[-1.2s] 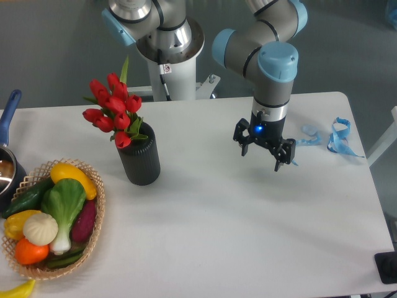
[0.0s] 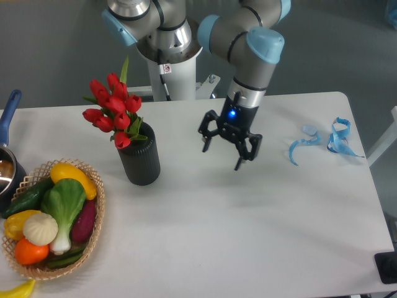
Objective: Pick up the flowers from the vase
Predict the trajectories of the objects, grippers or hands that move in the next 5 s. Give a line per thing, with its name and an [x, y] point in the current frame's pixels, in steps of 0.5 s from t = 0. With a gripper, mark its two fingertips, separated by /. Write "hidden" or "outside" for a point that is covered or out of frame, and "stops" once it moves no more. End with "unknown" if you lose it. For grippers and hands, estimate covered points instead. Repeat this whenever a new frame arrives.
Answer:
red tulip bouquet: [119, 116] [119, 116] [119, 116] [119, 116] [119, 116] [117, 118] [112, 122] [106, 126] [104, 120] [109, 102] [128, 78]
dark ribbed vase: [140, 154] [140, 154] [140, 154] [140, 154] [140, 154] [138, 154] [133, 154] [129, 153] stops
gripper: [235, 168]/[206, 151] [201, 160]/[171, 140] [182, 141]/[154, 121] [176, 126]/[148, 109] [164, 129]/[137, 110] [148, 142]/[124, 119] [133, 148]/[112, 122] [121, 145]/[108, 128] [114, 133]/[114, 133] [115, 118]/[115, 118] [133, 100]/[133, 100]

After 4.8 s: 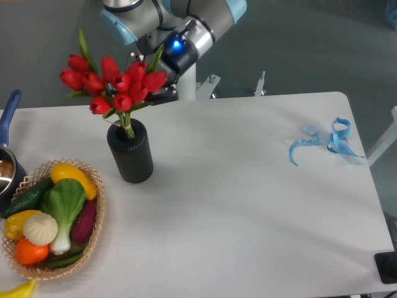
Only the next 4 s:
red tulip bouquet: [115, 88] [143, 66] [175, 85] [206, 104] [223, 125] [239, 146] [252, 163] [254, 168] [251, 171]
gripper: [124, 107]/[124, 107] [147, 90]/[147, 90] [168, 87]/[168, 87] [205, 123]/[205, 123] [244, 152]/[244, 152] [262, 155]/[262, 155] [264, 156]/[264, 156] [268, 157]/[267, 157] [265, 160]/[263, 159]

